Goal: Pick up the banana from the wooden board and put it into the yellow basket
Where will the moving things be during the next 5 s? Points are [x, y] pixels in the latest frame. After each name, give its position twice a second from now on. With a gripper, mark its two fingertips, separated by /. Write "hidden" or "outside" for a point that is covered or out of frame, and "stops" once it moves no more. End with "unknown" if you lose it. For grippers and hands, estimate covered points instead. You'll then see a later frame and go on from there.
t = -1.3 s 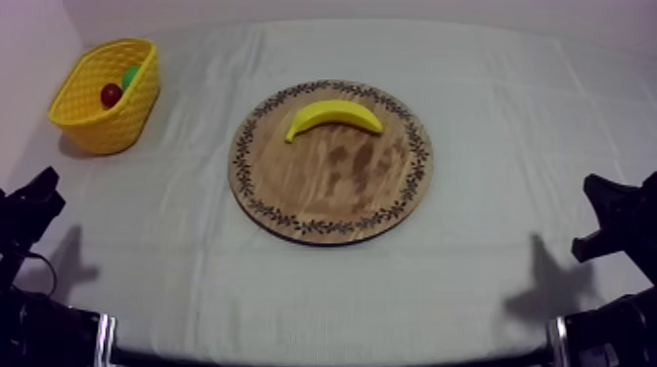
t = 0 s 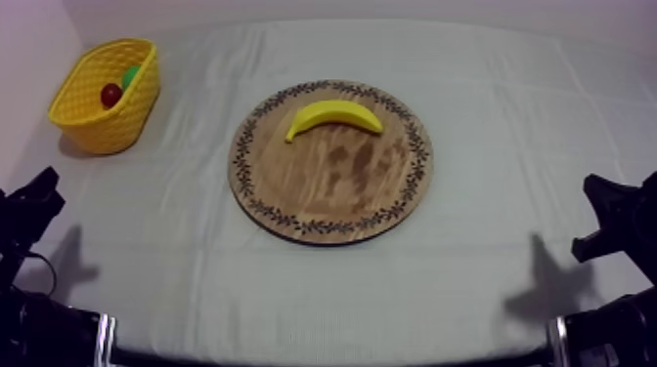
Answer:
yellow banana: [334, 115] [334, 115] [334, 115] [334, 115] [334, 115] [334, 115] [334, 115] [334, 115] [334, 115] [329, 108] [303, 74]
robot's left gripper: [52, 175]/[52, 175] [51, 175]/[51, 175] [50, 171]/[50, 171] [48, 105]/[48, 105] [98, 8]/[98, 8] outside [303, 25]/[310, 37] [304, 45]/[328, 91] [311, 69]/[331, 114] [316, 84]/[333, 119] [316, 99]/[329, 123]

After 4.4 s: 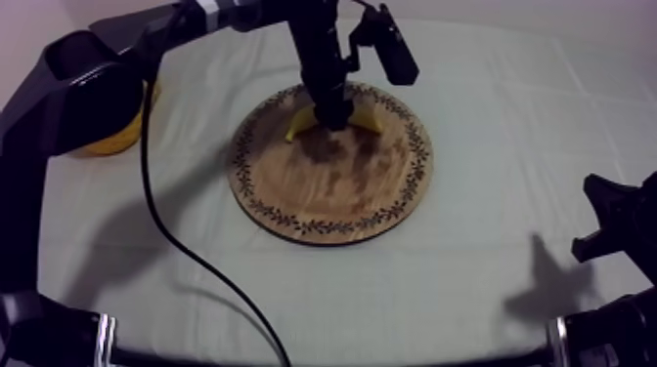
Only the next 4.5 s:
yellow banana: [334, 115] [308, 81] [283, 47] [238, 19] [115, 12] [113, 85] [111, 98] stops
dark red round fruit: hidden hidden hidden [111, 95] [111, 95] hidden [121, 79] stops
robot's left gripper: [315, 83]/[333, 121] [316, 95]/[329, 122] [310, 91]/[319, 104] [218, 1]/[232, 8] outside [65, 31]/[101, 31] [38, 9]/[79, 6] [28, 14]/[39, 12] [30, 104]/[31, 104] [52, 178]/[52, 178]

